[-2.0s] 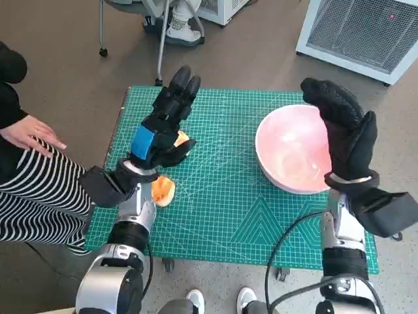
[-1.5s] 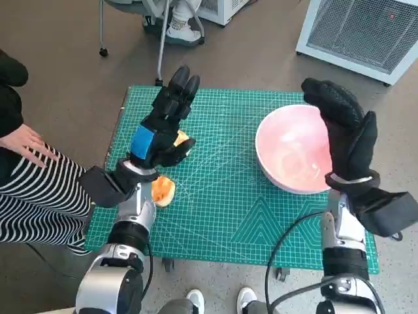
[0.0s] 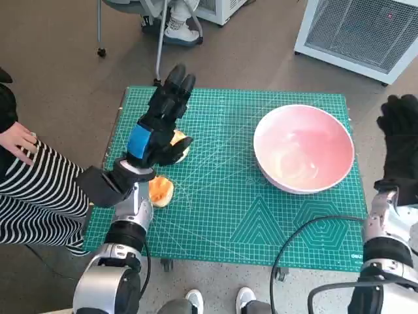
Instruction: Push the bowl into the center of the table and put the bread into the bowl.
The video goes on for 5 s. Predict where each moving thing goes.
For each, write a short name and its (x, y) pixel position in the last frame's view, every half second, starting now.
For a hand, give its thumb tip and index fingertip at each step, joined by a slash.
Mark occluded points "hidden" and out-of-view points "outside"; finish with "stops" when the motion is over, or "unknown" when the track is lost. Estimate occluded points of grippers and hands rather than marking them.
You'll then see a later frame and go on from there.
pink bowl: (304, 149) (304, 149) (300, 150) (283, 152) (268, 153) (253, 153) (244, 154) stops
left robot hand: (191, 139)/(192, 77) (188, 139)/(189, 76) (186, 139)/(185, 75) (180, 139)/(177, 75) (179, 141)/(174, 77) (177, 143)/(172, 79) (178, 144)/(172, 81) (184, 145)/(180, 82) (190, 145)/(190, 80) (185, 145)/(189, 76) (152, 155)/(164, 83)
right robot hand: (417, 114)/(409, 96) (417, 121)/(393, 101) (406, 114)/(369, 105) (381, 108)/(347, 100) (364, 104)/(329, 97) (347, 101)/(312, 95) (345, 91)/(309, 83) (361, 86)/(314, 71) (362, 101)/(301, 77) (357, 112)/(295, 84) (356, 115)/(296, 86)

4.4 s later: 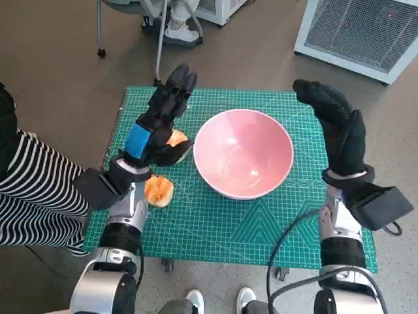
oblong striped bread: (151, 186) (151, 186) (151, 186) (151, 186) (151, 186) (153, 184) (156, 181) (159, 178) (162, 177) (171, 162) (204, 150)
left robot hand: (191, 143)/(194, 75) (158, 153)/(169, 82) (132, 165)/(151, 94) (134, 183)/(159, 123) (137, 196)/(164, 146) (141, 198)/(167, 157) (145, 195)/(171, 161) (149, 192)/(174, 166) (150, 189)/(178, 164) (159, 174)/(189, 147) (190, 163)/(223, 136)
right robot hand: (357, 111)/(295, 84) (356, 114)/(296, 86) (355, 116)/(296, 87) (354, 115)/(296, 87) (353, 115)/(296, 87) (356, 114)/(298, 87) (360, 113)/(300, 86) (364, 113)/(303, 85) (366, 112)/(304, 84) (366, 114)/(305, 86) (367, 115)/(306, 88)

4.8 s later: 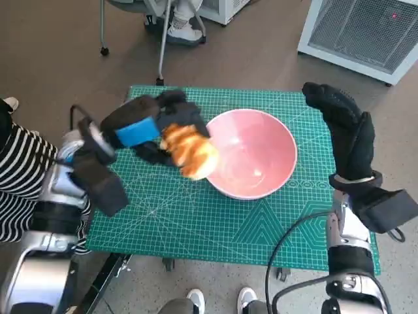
oblong striped bread: (189, 150) (227, 148) (244, 153) (241, 157) (241, 153) (244, 158) (242, 169) stops
left robot hand: (175, 164)/(208, 135) (212, 163)/(246, 136) (229, 166)/(262, 142) (230, 166)/(267, 137) (223, 158)/(261, 118) (202, 144)/(235, 96) (174, 128)/(202, 73) (170, 133)/(199, 80) (170, 148)/(195, 101) (171, 153)/(192, 112) (171, 159)/(190, 122)
right robot hand: (366, 114)/(305, 86) (369, 118)/(308, 90) (372, 120)/(311, 92) (375, 123)/(314, 94) (374, 125)/(314, 95) (374, 124)/(313, 95) (374, 124)/(313, 95) (377, 123)/(315, 94) stops

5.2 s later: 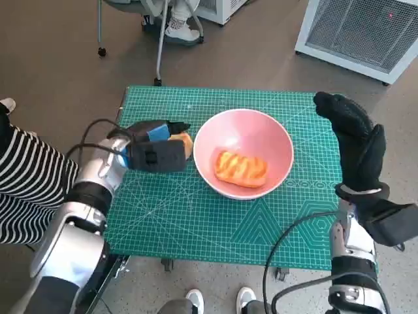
round bread bun: (176, 146) (176, 146) (175, 150) (174, 150) (172, 145) (178, 118) (202, 99) (217, 102) (228, 120) (238, 138) (242, 142)
left robot hand: (171, 161)/(189, 126) (172, 162)/(191, 132) (172, 162)/(189, 141) (171, 162)/(188, 143) (169, 157)/(186, 136) (173, 133)/(192, 104) (194, 116)/(216, 84) (207, 119)/(233, 82) (216, 135)/(244, 91) (225, 151)/(255, 101) (215, 148)/(239, 93)
right robot hand: (379, 126)/(317, 96) (382, 126)/(319, 97) (383, 128)/(319, 98) (383, 128)/(319, 98) (383, 128)/(319, 99) (383, 128)/(319, 99) (382, 128)/(319, 99) (383, 129)/(320, 100) (384, 131)/(321, 101) (385, 133)/(322, 102) (387, 127)/(323, 96)
human hand: outside outside outside (19, 149)/(17, 166) (31, 138)/(33, 155) stops

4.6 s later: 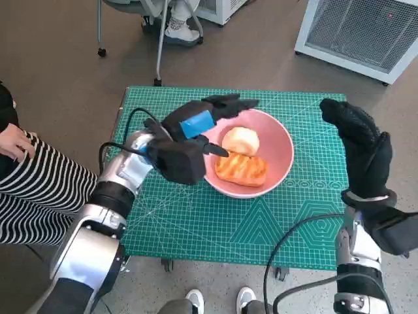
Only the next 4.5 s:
left robot hand: (227, 154)/(257, 103) (212, 147)/(235, 91) (198, 139)/(212, 79) (183, 131)/(189, 67) (185, 131)/(192, 67) (186, 132)/(194, 67) (187, 132)/(196, 66) (188, 131)/(198, 65) (189, 132)/(200, 66) (190, 132)/(202, 67)
right robot hand: (385, 133)/(323, 103) (388, 126)/(323, 94) (391, 118)/(323, 86) (393, 110)/(323, 77) (392, 107)/(322, 74) (391, 103)/(322, 71) stops

